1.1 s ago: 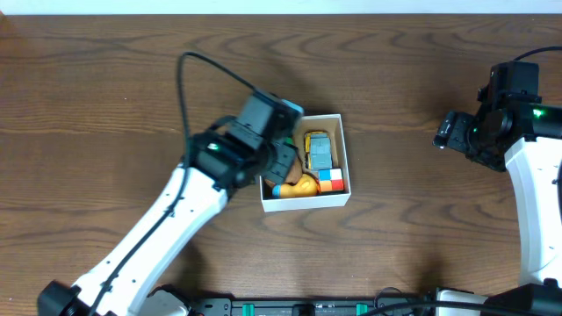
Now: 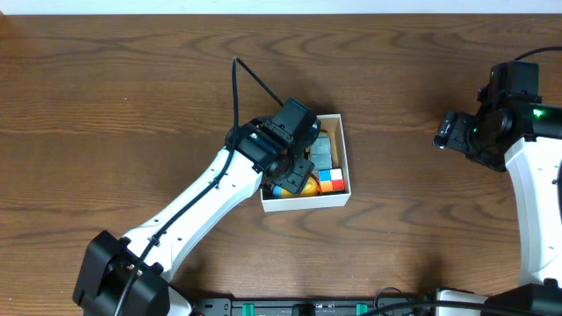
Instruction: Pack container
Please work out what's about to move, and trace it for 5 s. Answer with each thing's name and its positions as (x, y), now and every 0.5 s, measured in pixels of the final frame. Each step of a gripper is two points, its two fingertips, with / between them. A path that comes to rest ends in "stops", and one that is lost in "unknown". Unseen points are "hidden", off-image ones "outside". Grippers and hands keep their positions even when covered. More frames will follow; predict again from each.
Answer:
robot's left gripper: (280, 165)/(303, 179) (237, 137)/(266, 148) (118, 124)/(169, 115) (114, 131)/(169, 127) (133, 197)/(185, 194) (136, 202)/(187, 199) stops
robot's right gripper: (440, 137)/(479, 153) (442, 131)/(479, 146) (429, 88)/(475, 99) (449, 98)/(501, 111) (449, 182)/(499, 198) (445, 192)/(493, 208) (443, 195)/(491, 211) (430, 177)/(480, 181) (410, 176)/(457, 175) stops

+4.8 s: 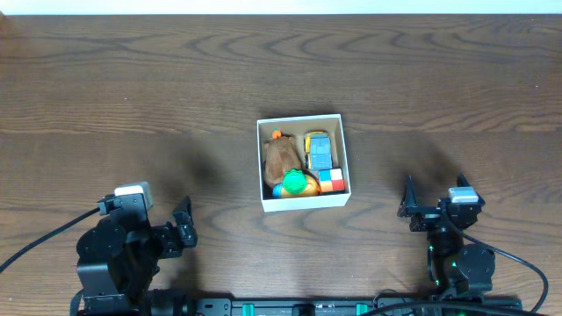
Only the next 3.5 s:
robot's left gripper: (137, 203)/(187, 199) (139, 211)/(189, 209) (139, 178)/(189, 178) stops

